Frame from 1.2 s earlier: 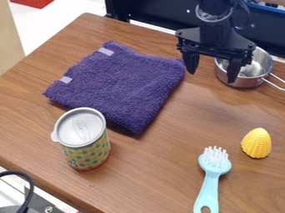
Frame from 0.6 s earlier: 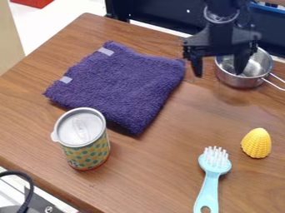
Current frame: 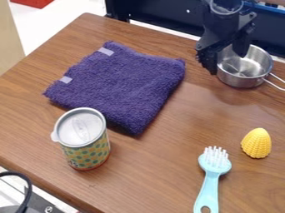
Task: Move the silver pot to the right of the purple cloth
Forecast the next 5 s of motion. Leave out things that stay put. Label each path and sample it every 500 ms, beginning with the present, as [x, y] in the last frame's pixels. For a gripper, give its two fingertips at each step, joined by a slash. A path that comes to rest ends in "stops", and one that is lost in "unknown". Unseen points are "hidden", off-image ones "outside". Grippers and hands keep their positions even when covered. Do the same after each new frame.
silver pot with wire handle: [245, 67] [245, 67] [246, 68] [250, 68] [259, 63] [260, 58] [235, 71] [221, 90] [212, 101] [208, 100] [203, 100]
black robot gripper: [213, 75]/[242, 57] [213, 82]/[237, 66] [218, 85]/[233, 74] [225, 84]/[231, 78] [230, 74]/[237, 70] [225, 61]/[235, 59] [198, 68]/[208, 69] [185, 84]/[194, 86] [177, 93]/[185, 96] [173, 94]/[181, 97] [168, 96]/[177, 99]

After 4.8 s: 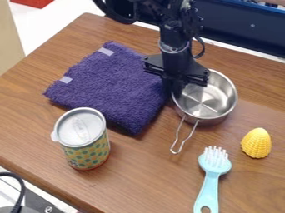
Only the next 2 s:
black robot gripper: [168, 96]/[177, 98] [166, 95]/[180, 98] [164, 88]/[197, 96] [169, 77]/[207, 82] [176, 86]/[219, 93]

